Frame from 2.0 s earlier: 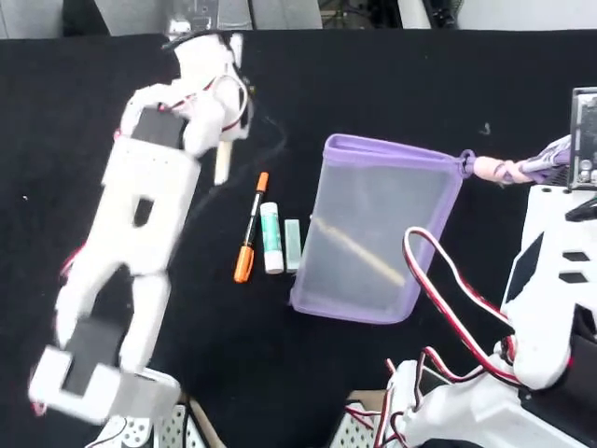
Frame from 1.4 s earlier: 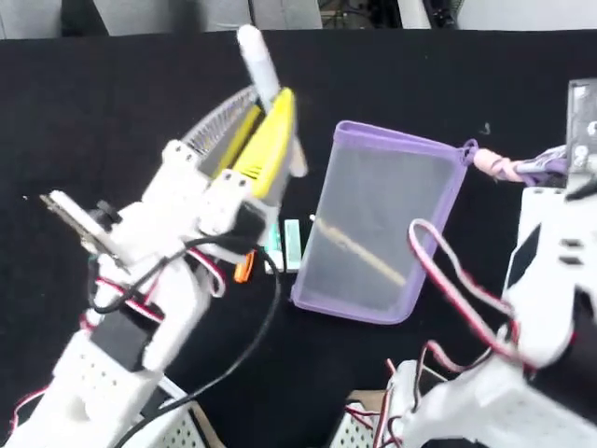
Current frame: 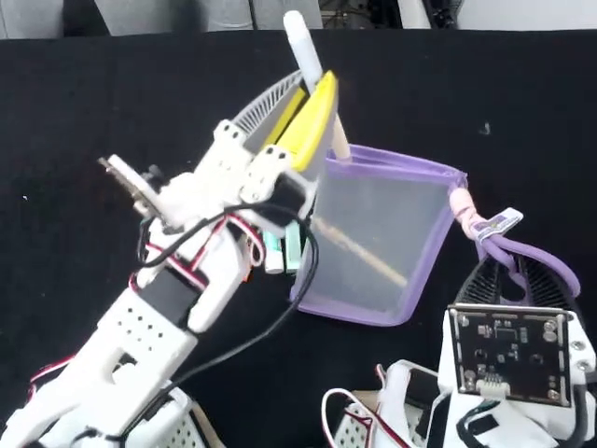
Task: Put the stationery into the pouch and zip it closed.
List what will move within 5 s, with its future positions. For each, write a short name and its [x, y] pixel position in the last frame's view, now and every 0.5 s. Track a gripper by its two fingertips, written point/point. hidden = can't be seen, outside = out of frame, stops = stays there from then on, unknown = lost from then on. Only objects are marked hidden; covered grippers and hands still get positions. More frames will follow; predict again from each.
purple mesh zipper pouch: [376, 234] [376, 234] [383, 239] [393, 245] stops
cream pen with white cap: [318, 88] [327, 97] [345, 183] [365, 287] stops
orange and black marker: [252, 228] hidden hidden [252, 228] [252, 228] [252, 228] [263, 229] [265, 229] [264, 229] [264, 229] [252, 164]
left gripper: [304, 69]/[331, 72] [315, 74]/[340, 77] [314, 83]/[345, 88] [312, 93]/[352, 99] [194, 135]/[232, 133] [213, 194]/[243, 193] [241, 201]/[265, 201] [250, 198]/[272, 199] [256, 193]/[276, 194] [261, 188]/[279, 189] [246, 111]/[265, 112]

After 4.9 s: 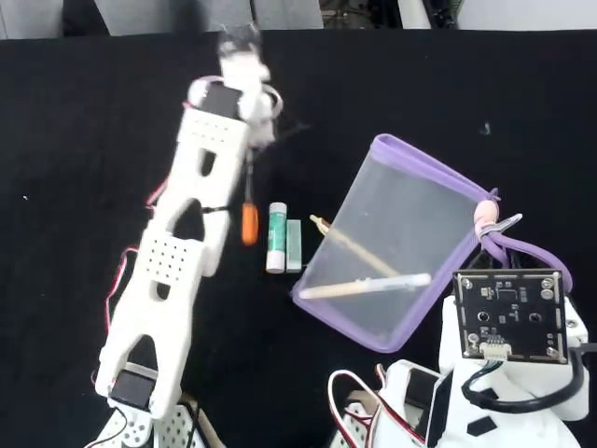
purple mesh zipper pouch: [393, 245] [393, 245] [389, 250] [382, 262] [377, 270] [371, 269] [374, 272] [378, 264] [383, 256] stops
cream pen with white cap: [365, 287] [365, 287] [363, 290] [358, 297] [355, 301] [353, 301] [355, 303] [357, 300] [359, 296] stops
orange and black marker: [250, 181] [257, 97] [319, 119] [363, 126] [378, 115] [353, 139] [355, 264] [358, 289] [360, 284] stops
left gripper: [243, 133]/[260, 133] [260, 26]/[283, 28] [323, 26]/[351, 39] [375, 38]/[406, 53] [402, 29]/[426, 42] [379, 60]/[402, 72] [396, 81]/[451, 110] [250, 29]/[317, 48] [218, 84]/[262, 88] [251, 181]/[279, 184] [260, 216]/[287, 216]
right gripper: [491, 245]/[515, 245] [473, 245]/[497, 245] [463, 255]/[490, 254] [454, 291]/[485, 289] [453, 322]/[486, 321] [451, 319]/[484, 319] [451, 319]/[483, 318] [447, 301]/[478, 300] [457, 290]/[486, 289] stops

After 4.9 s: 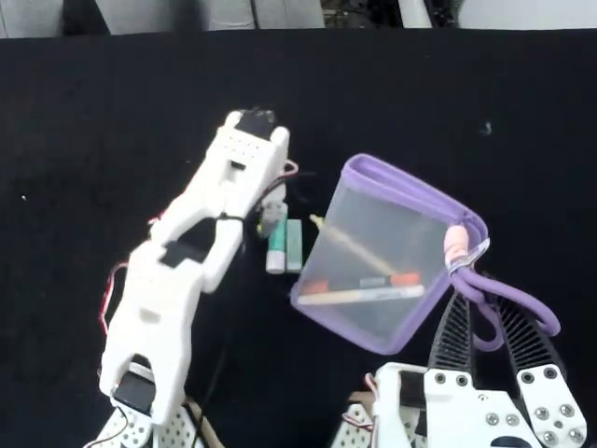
purple mesh zipper pouch: [384, 255] [384, 255] [384, 255] [384, 255] [384, 255] [384, 255] [384, 255] [384, 255] [383, 258] [382, 260] [380, 268]
green and white glue stick: [277, 238] [277, 238] [277, 238] [275, 238] [271, 218] [266, 193] [311, 168] [358, 148] [361, 148] [364, 148] [352, 153]
left gripper: [260, 219]/[285, 219] [258, 202]/[295, 201] [263, 203]/[298, 199] [261, 208]/[287, 205] [257, 187]/[280, 185] [251, 160]/[275, 158] [302, 122]/[329, 126] [354, 89]/[384, 101] [357, 89]/[386, 101] [359, 89]/[389, 102] [347, 96]/[376, 109]
right gripper: [460, 288]/[489, 287] [462, 289]/[491, 288] [460, 288]/[489, 287] [460, 288]/[489, 287] [460, 288]/[489, 287] [460, 288]/[489, 287] [460, 288]/[489, 287] [460, 290]/[489, 290] [460, 300]/[492, 300] [461, 309]/[494, 310] [460, 314]/[493, 313]

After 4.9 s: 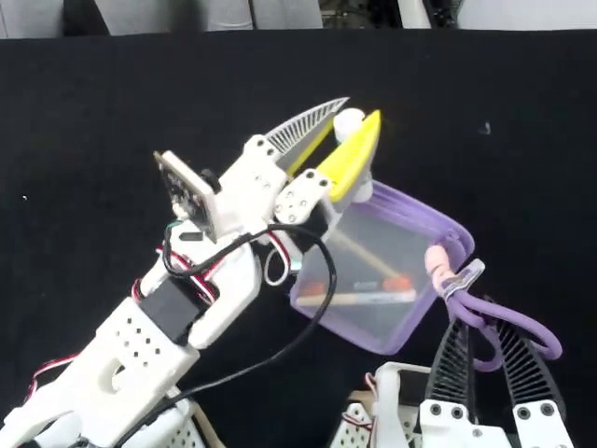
purple mesh zipper pouch: [379, 264] [385, 284] [392, 304] [377, 278] [362, 253] [347, 227] [301, 245] [261, 259] [275, 317] [351, 343] [327, 343]
cream pen with white cap: [356, 298] [360, 307] [364, 316] [361, 293] [358, 270] [354, 247] [319, 254] hidden hidden [323, 353] [316, 345]
orange and black marker: [356, 287] [356, 304] [355, 321] [356, 300] [357, 279] [357, 259] [321, 256] hidden hidden [313, 343] hidden
green and white glue stick: [354, 155] [343, 147] [331, 140] [277, 160] [223, 179] [169, 199] [120, 197] [99, 198] [109, 195] [148, 201] [152, 206]
mint green eraser: [293, 245] [293, 243] [294, 240] [293, 238] [293, 236] [292, 233] hidden [292, 233] stops
left gripper: [349, 98]/[379, 111] [339, 89]/[364, 98] [329, 80]/[349, 86] [262, 102]/[283, 107] [194, 124]/[218, 129] [127, 147]/[152, 150] [67, 153]/[92, 153] [43, 157]/[68, 155] [56, 153]/[79, 150] [98, 154]/[119, 154] [98, 158]/[120, 159]
right gripper: [460, 315]/[493, 315] [462, 312]/[490, 308] [464, 310]/[486, 301] [490, 207]/[517, 200] [516, 103]/[549, 100] [543, 0]/[580, 0] [334, 0]/[367, 0] [254, 66]/[282, 53] [371, 201]/[391, 177] [378, 133]/[396, 112] [327, 63]/[344, 48]

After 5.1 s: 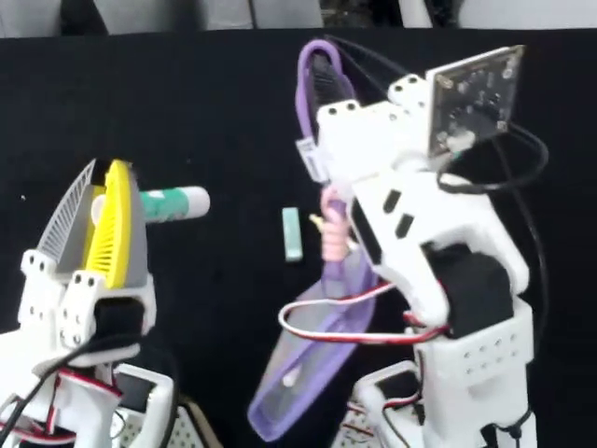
purple mesh zipper pouch: [317, 343] [308, 337] [309, 332] [307, 326] [306, 319] [291, 306] [277, 315] [268, 268] [267, 259] [310, 194] [357, 231]
cream pen with white cap: [314, 343] [303, 337] [304, 334] [303, 332] [303, 326] [301, 309] [284, 318] [268, 315] [258, 305] [285, 250] [329, 247]
orange and black marker: hidden hidden hidden hidden [295, 315] [278, 301] hidden hidden [252, 290] [280, 247] [326, 238]
green and white glue stick: [150, 206] [172, 271] [173, 329] [205, 349] [211, 356] [213, 360] [218, 356] [234, 266] [292, 277] [345, 257] [363, 273]
mint green eraser: [292, 233] [292, 233] [292, 233] [292, 233] [292, 233] [292, 233] [292, 233] [292, 233] [292, 233] [292, 233] [288, 214]
left gripper: [96, 159]/[118, 161] [137, 214]/[159, 224] [151, 267]/[172, 284] [206, 289]/[222, 307] [217, 302]/[233, 323] [222, 308]/[236, 329] [242, 309]/[255, 330] [242, 221]/[258, 233] [216, 211]/[254, 231] [140, 193]/[190, 201] [185, 195]/[226, 195]
right gripper: [315, 51]/[332, 37] [327, 44]/[343, 30] [328, 38]/[342, 24] [324, 34]/[338, 22] [318, 28]/[334, 17] [311, 24]/[327, 15] [331, 35]/[346, 21] [367, 28]/[383, 14] [393, 26]/[410, 12] [471, 15]/[493, 4] [558, 0]/[591, 0]

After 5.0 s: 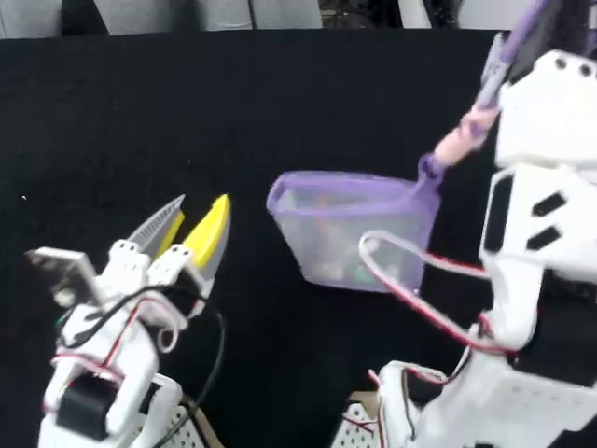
purple mesh zipper pouch: [357, 231] [442, 187] [457, 206] [448, 208] [534, 199] [500, 206] [452, 205] [390, 197] [311, 186] [396, 231] [409, 208]
cream pen with white cap: [329, 247] [431, 216] [449, 236] [424, 244] [515, 248] [472, 238] [436, 229] [396, 220] [326, 202] [413, 252] hidden
orange and black marker: [326, 238] [400, 203] [409, 225] [398, 213] [511, 209] [471, 230] [439, 232] [404, 221] [334, 206] [418, 257] hidden
green and white glue stick: [363, 273] [454, 236] [479, 256] [439, 273] [521, 271] [460, 276] [398, 269] [334, 256] [267, 243] [344, 286] hidden
yellow pen: [368, 248] [396, 229] [399, 225] stops
left gripper: [185, 195]/[226, 195] [203, 189]/[243, 191] [201, 170]/[244, 173] [236, 147]/[277, 144] [269, 174]/[305, 165] [277, 178]/[306, 172] [229, 143]/[256, 140] [150, 93]/[180, 93] [100, 92]/[131, 90] [178, 110]/[210, 109] [230, 156]/[266, 150]
right gripper: [558, 0]/[591, 0] outside outside outside outside outside outside outside outside [546, 0]/[588, 0] outside

